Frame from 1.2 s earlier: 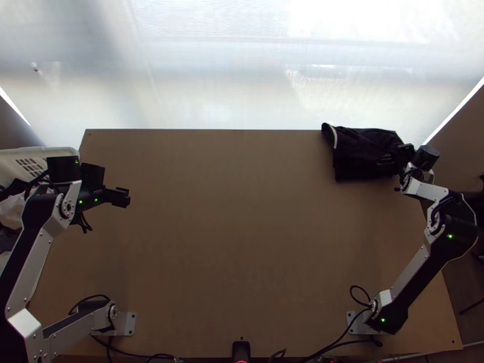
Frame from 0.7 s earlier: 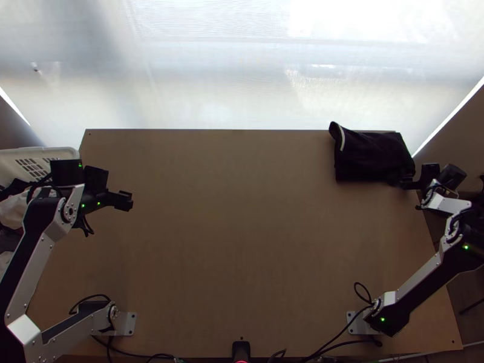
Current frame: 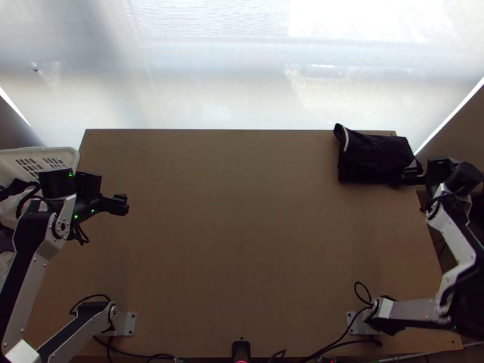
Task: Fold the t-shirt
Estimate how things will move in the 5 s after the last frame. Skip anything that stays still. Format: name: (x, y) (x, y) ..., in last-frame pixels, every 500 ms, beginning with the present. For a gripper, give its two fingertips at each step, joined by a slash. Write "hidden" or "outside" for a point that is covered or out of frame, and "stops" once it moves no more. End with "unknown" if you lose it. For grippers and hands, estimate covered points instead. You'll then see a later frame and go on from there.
robot's left gripper: (99, 189)/(127, 197) (79, 190)/(113, 196) (63, 209)/(100, 211) (60, 215)/(96, 216) (58, 218)/(94, 217) (55, 216)/(91, 216) (54, 216)/(91, 217) (63, 222)/(98, 223) (93, 215)/(125, 223) (104, 218)/(134, 227) (109, 220)/(138, 230)
robot's right gripper: (410, 158)/(443, 154) (390, 160)/(429, 156) (372, 170)/(407, 165) (375, 126)/(376, 126) (351, 139)/(351, 139) (349, 158)/(349, 158) (350, 148)/(377, 140) (375, 154)/(410, 154) (348, 179)/(378, 174) (353, 188)/(386, 185) (363, 202)/(399, 200)

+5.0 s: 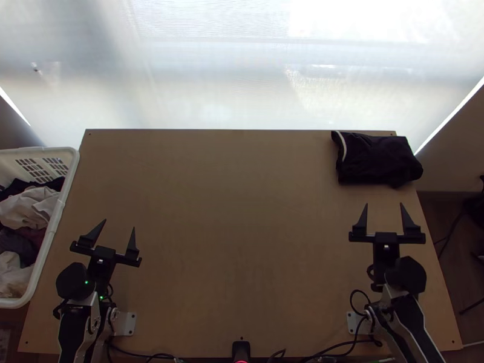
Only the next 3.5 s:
robot's right gripper: (363, 202)/(399, 200) (354, 221)/(388, 215) (349, 225)/(381, 217) (351, 225)/(383, 217) (405, 230)/(441, 239) (413, 233)/(449, 245) stops

